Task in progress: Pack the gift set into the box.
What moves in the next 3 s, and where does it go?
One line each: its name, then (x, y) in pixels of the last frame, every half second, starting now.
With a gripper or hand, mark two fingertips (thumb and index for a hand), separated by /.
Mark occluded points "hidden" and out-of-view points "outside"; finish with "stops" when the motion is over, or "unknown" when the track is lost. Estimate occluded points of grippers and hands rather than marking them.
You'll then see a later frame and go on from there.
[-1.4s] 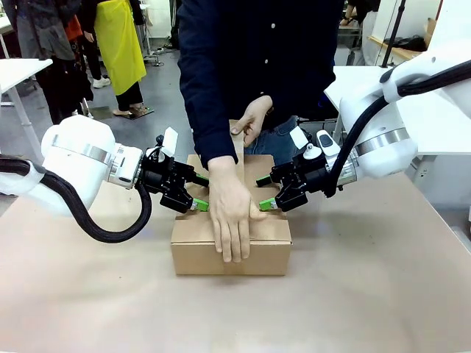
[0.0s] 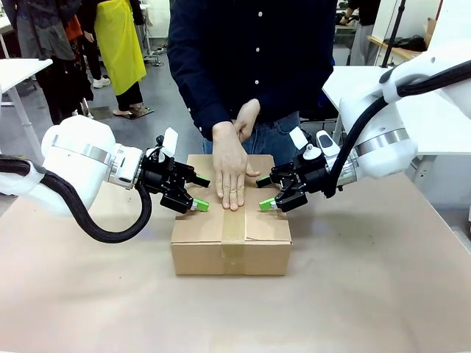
hand on the left: (261, 174)/(241, 205) (253, 167)/(237, 193) (245, 161)/(233, 182) (237, 154)/(229, 170) (227, 157)/(219, 173) outside outside
hand on the right: (234, 133)/(240, 143) (243, 141)/(252, 151) (253, 148)/(264, 158) (262, 156)/(276, 165) (271, 160)/(278, 170) (275, 164)/(281, 176) (274, 166)/(281, 181)
robot's left gripper: (207, 208)/(209, 184) (207, 208)/(209, 184) (207, 208)/(209, 184) (208, 208)/(209, 184) (208, 207)/(209, 184) (207, 207)/(209, 183) (79, 176)/(108, 159)
robot's right gripper: (257, 186)/(259, 206) (257, 186)/(259, 206) (257, 186)/(259, 206) (256, 186)/(259, 206) (256, 186)/(259, 206) (256, 186)/(259, 205) (352, 166)/(379, 171)

